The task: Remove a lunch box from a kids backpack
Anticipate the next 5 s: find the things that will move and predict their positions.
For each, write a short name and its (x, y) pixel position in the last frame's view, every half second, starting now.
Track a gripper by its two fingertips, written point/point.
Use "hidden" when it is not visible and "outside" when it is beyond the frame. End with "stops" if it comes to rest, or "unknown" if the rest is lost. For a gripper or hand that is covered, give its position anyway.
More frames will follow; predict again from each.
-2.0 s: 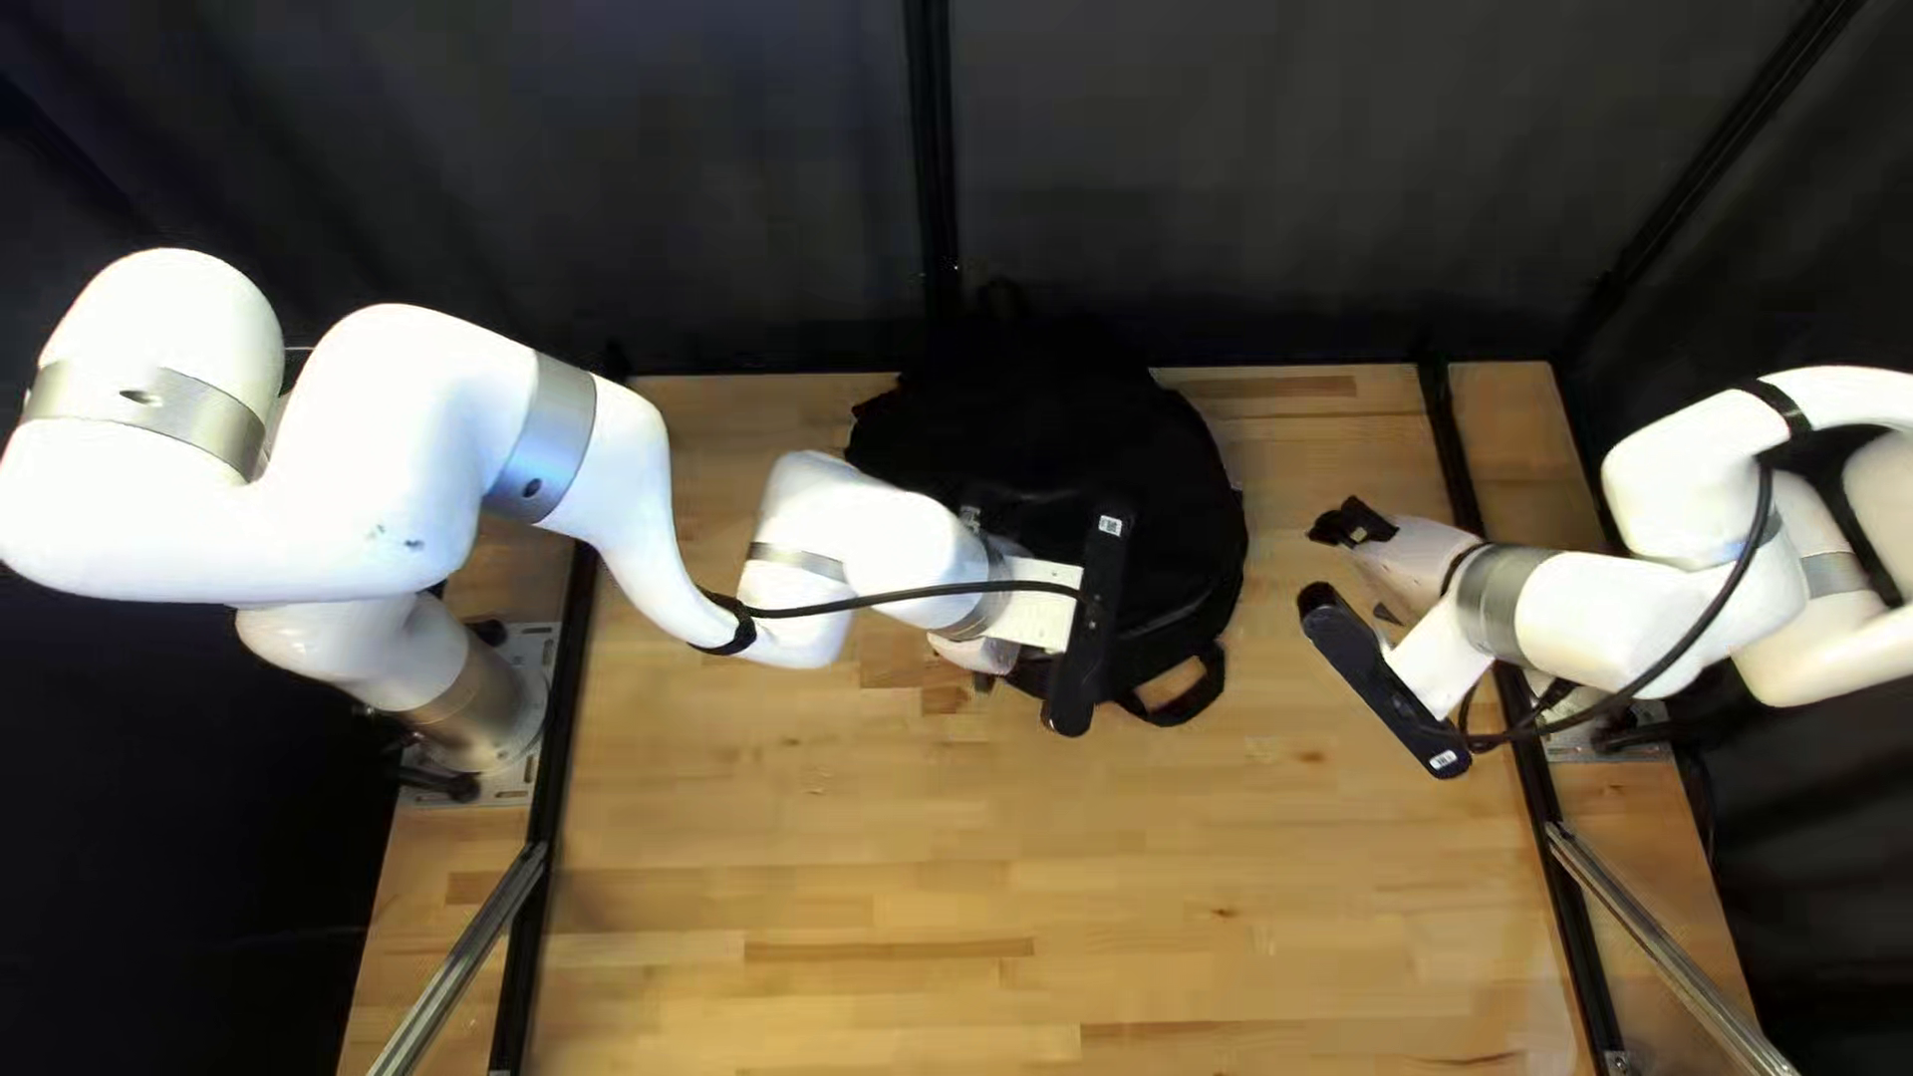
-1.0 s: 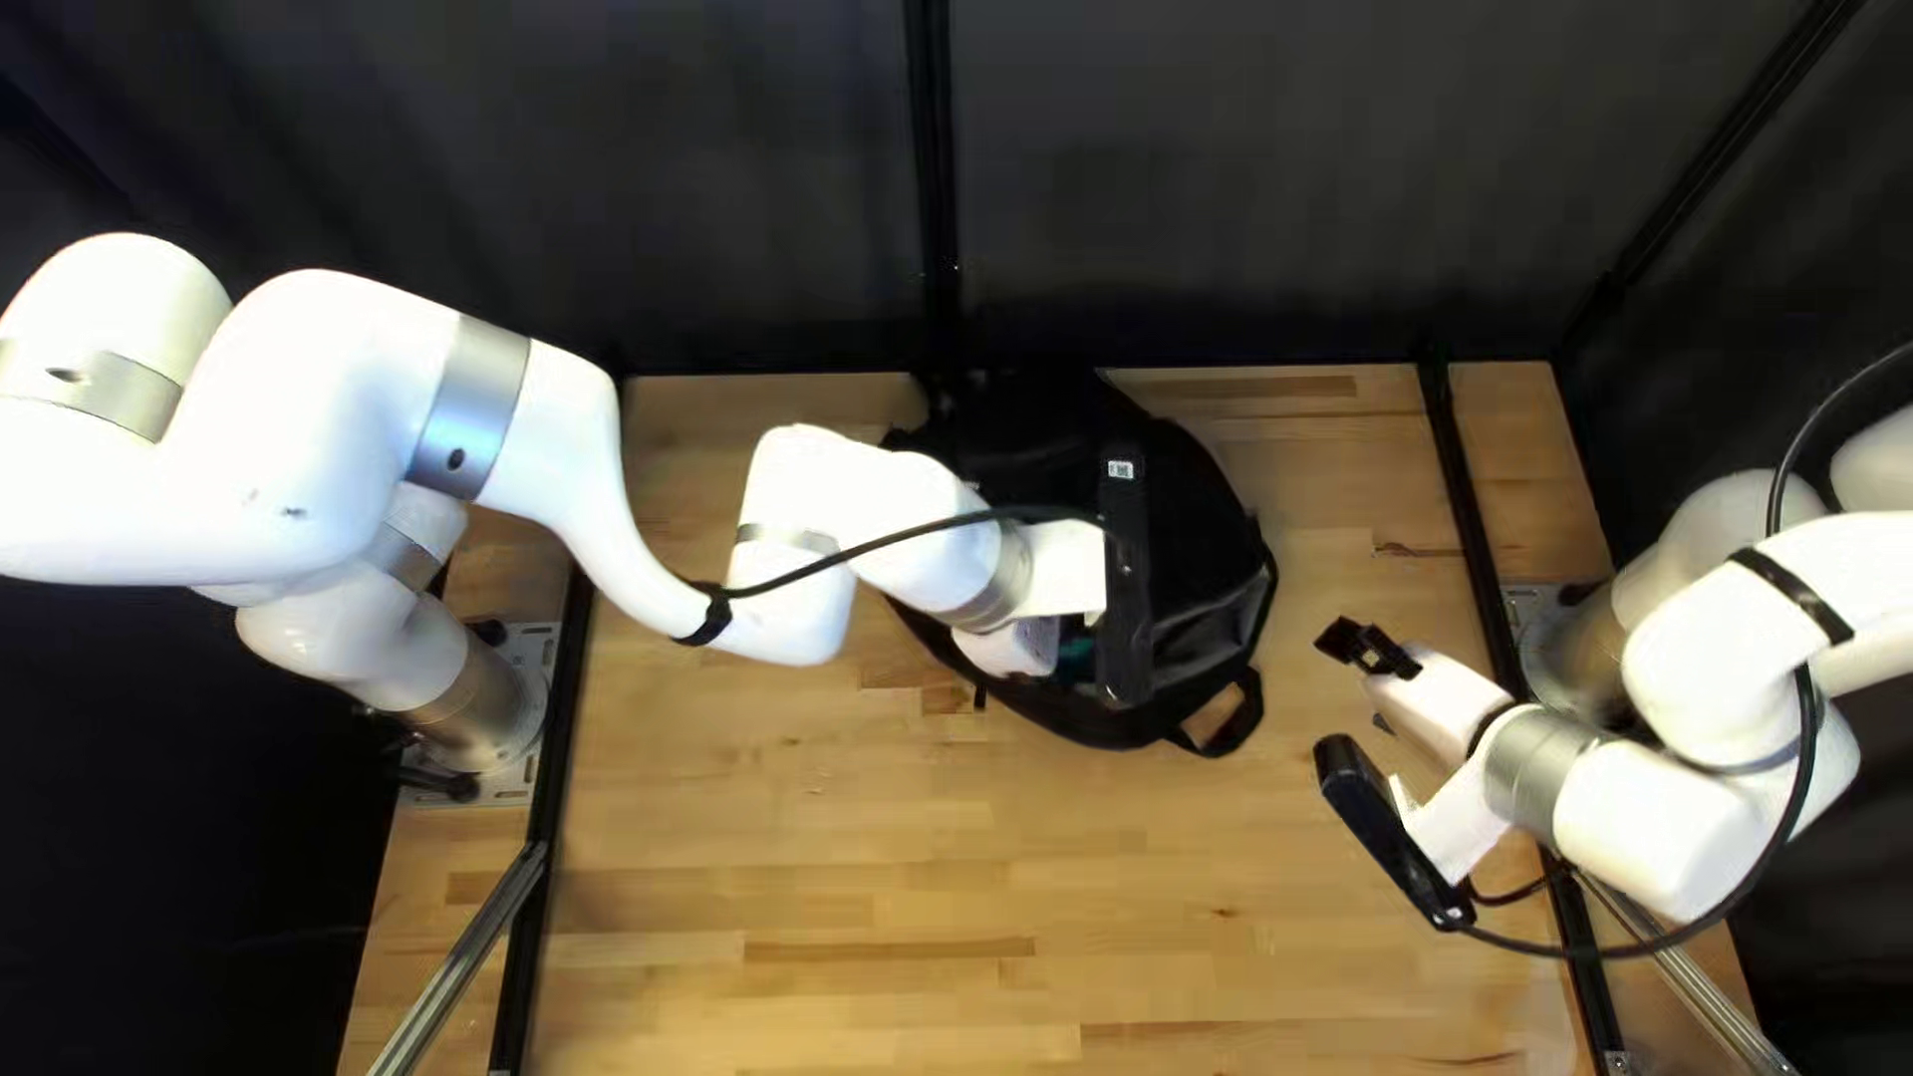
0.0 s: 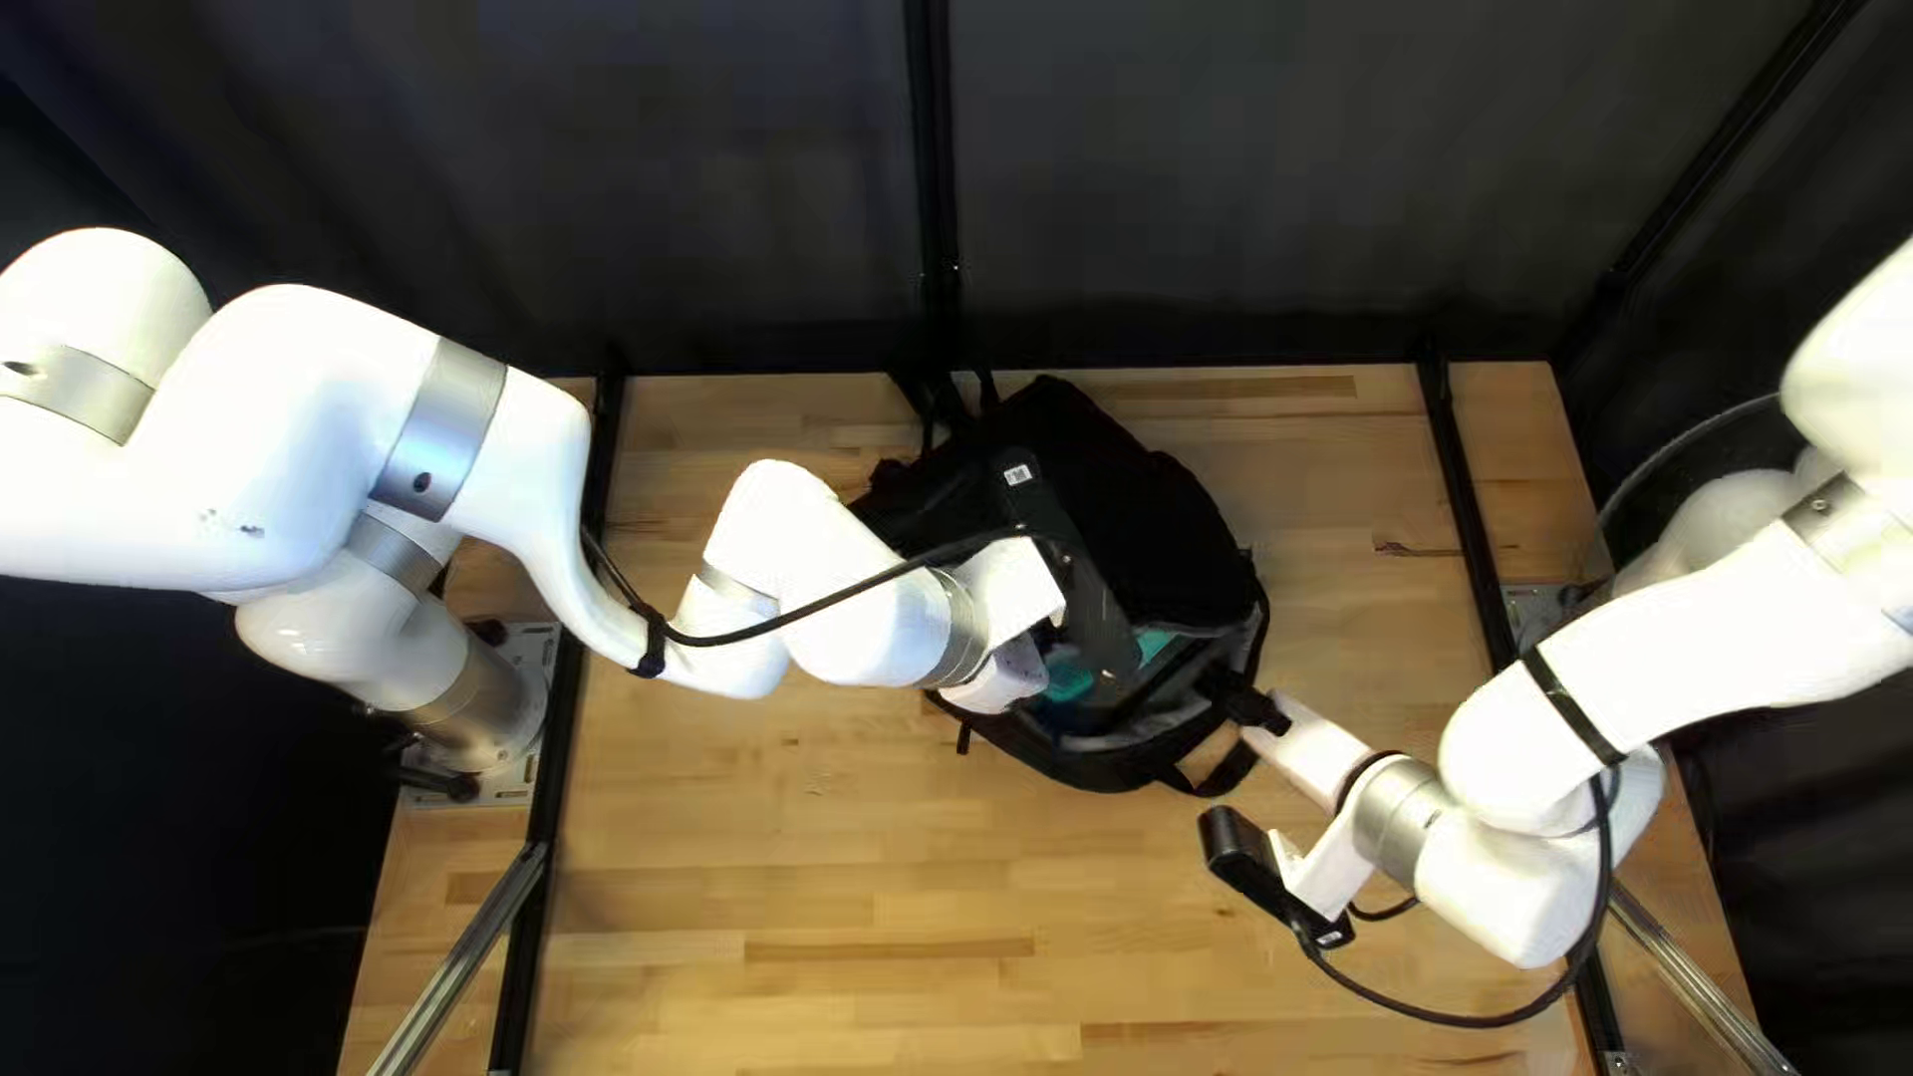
teal lunch box: (1076, 613) (1076, 610) (1076, 610) (1076, 610) (1076, 610) (1076, 610) (1076, 610) (1073, 607) (1080, 608) (1099, 601) (1115, 590)
robot's right gripper: (1259, 728)/(1203, 681) (1212, 701)/(1153, 666) (1203, 689)/(1142, 661) (1198, 672)/(1138, 640) (1198, 657)/(1140, 613) (1184, 688)/(1123, 646) (1169, 661)/(1124, 629) (1146, 624)/(1146, 624) (1167, 622)/(1167, 622) (1176, 629)/(1176, 629) (1188, 599)/(1188, 599)

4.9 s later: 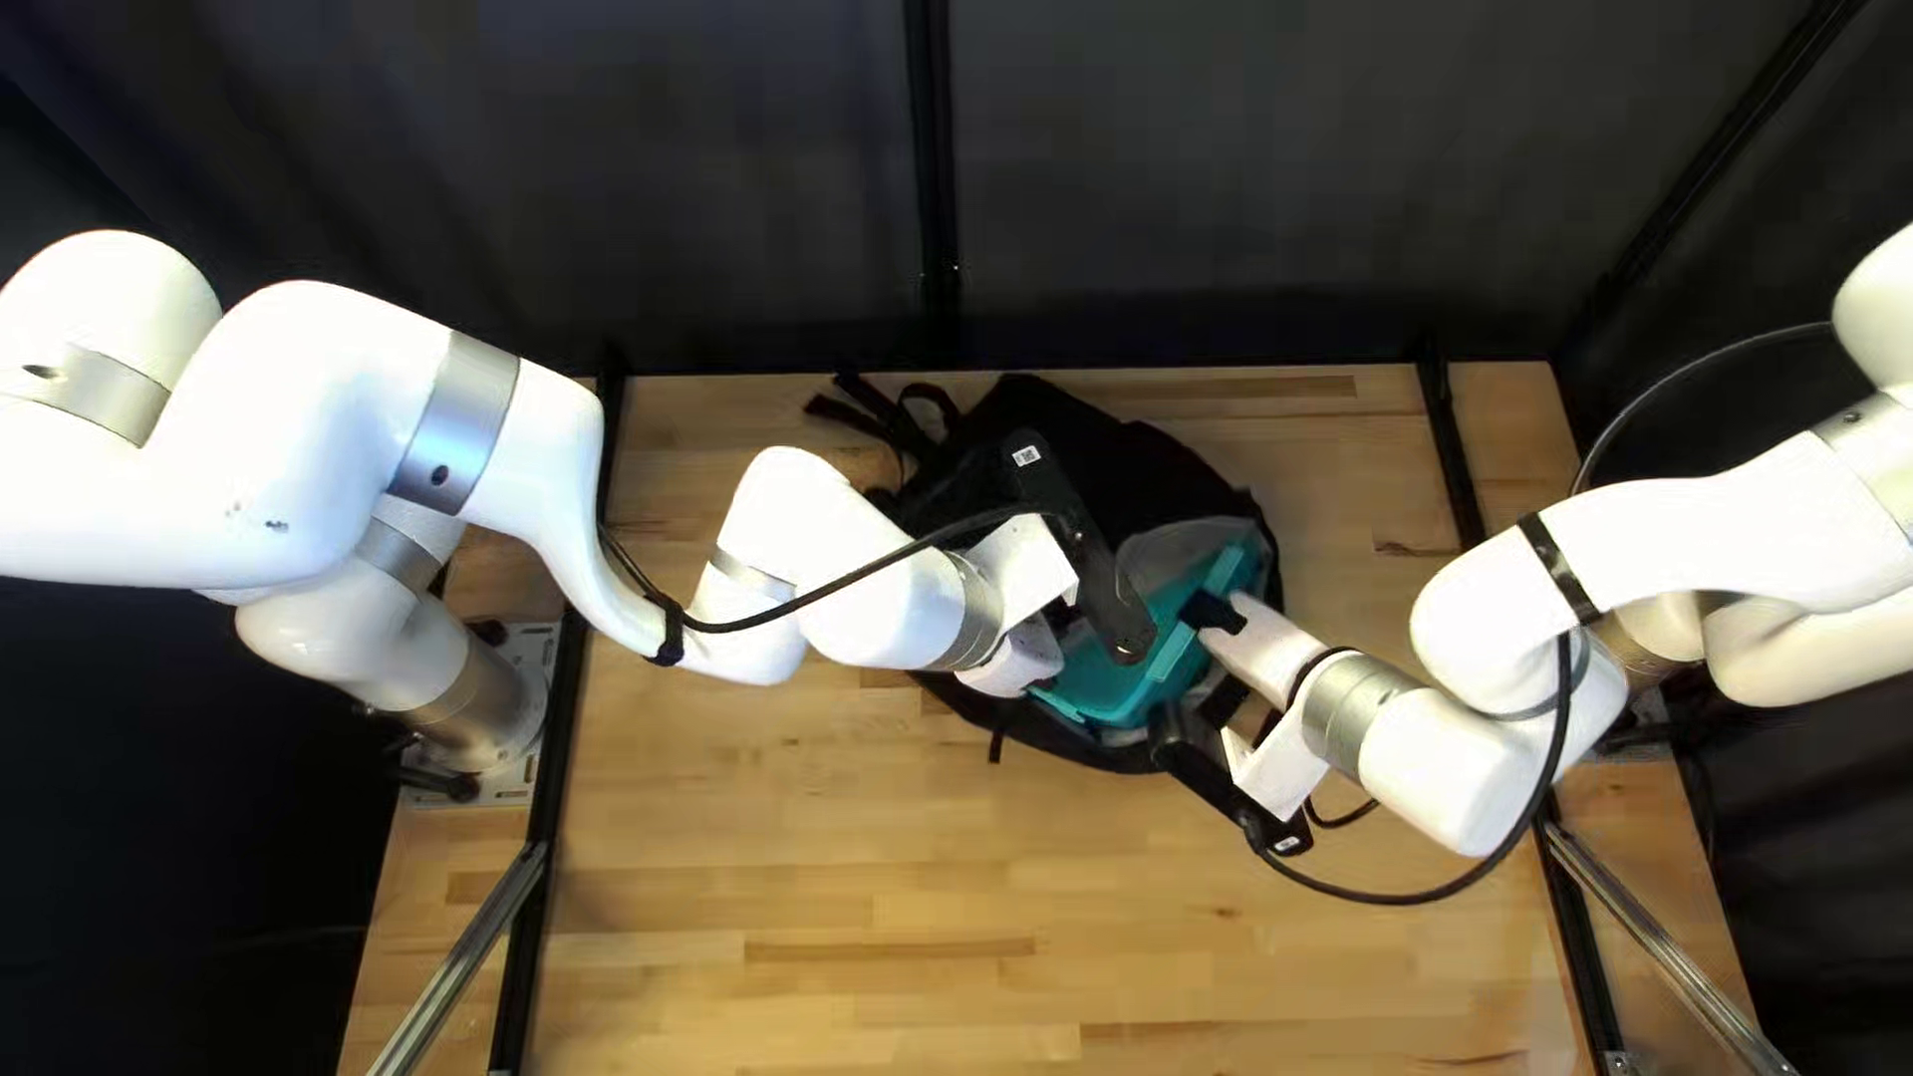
black backpack: (1073, 571) (1056, 562) (1055, 562) (1055, 564) (1053, 564) (1046, 563) (1033, 570) (1010, 576) (966, 586) (934, 597) (927, 601)
teal lunch box: (1118, 592) (1104, 583) (1115, 586) (1130, 593) (1149, 601) (1178, 607) (1227, 611) (1280, 598) (1312, 545) (1302, 484) (1290, 451)
robot's left gripper: (1042, 632)/(1042, 632) (1044, 632)/(1044, 632) (1048, 632)/(1048, 632) (1044, 631)/(1044, 631) (1043, 630)/(1043, 630) (1042, 630)/(1042, 630) (1028, 624)/(1028, 624) (956, 605)/(956, 605) (893, 605)/(893, 605) (843, 611)/(843, 611) (840, 612)/(840, 612)
robot's right gripper: (1191, 608)/(1191, 608) (1160, 600)/(1160, 600) (1177, 590)/(1177, 590) (1197, 603)/(1197, 603) (1210, 608)/(1210, 608) (1234, 615)/(1234, 615) (1301, 629)/(1301, 629) (1364, 617)/(1364, 617) (1377, 548)/(1377, 548) (1344, 454)/(1344, 454) (1328, 420)/(1328, 420)

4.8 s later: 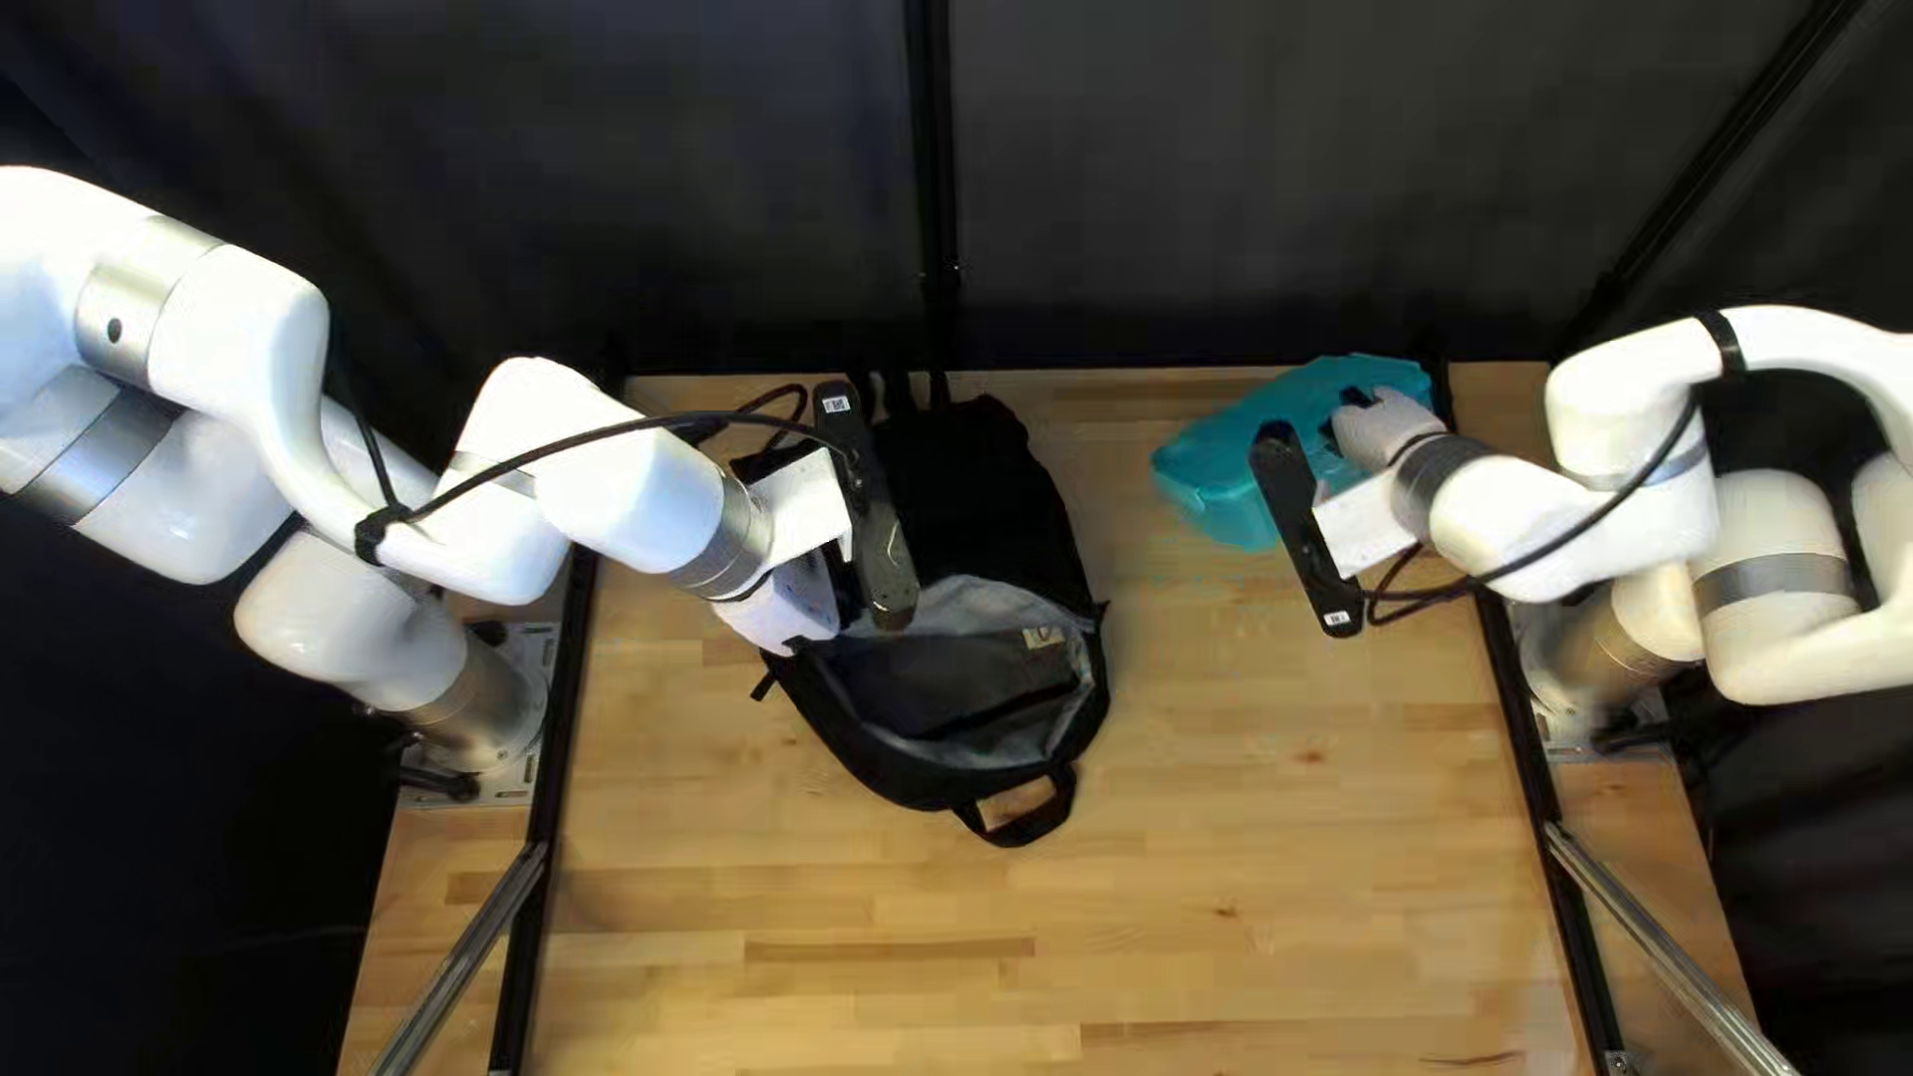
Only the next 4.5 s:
teal lunch box: (1294, 454) (1282, 446) (1281, 469) (1280, 491) (1276, 511) (1263, 522) (1258, 532) stops
robot's left gripper: (839, 612)/(839, 612) (845, 611)/(845, 611) (848, 611)/(848, 611) (856, 609)/(856, 609) (862, 607)/(862, 607) (865, 607)/(865, 607) (866, 608)/(866, 608) (872, 608)/(872, 608) (878, 609)/(878, 609) (860, 557)/(882, 659)
robot's right gripper: (1331, 428)/(1331, 428) (1317, 418)/(1317, 418) (1313, 438)/(1313, 438) (1324, 481)/(1324, 481) (1326, 539)/(1326, 539) (1315, 569)/(1315, 569) (1323, 608)/(1307, 565) (1347, 618)/(1316, 540) (1366, 543)/(1331, 457) (1381, 468)/(1346, 374)

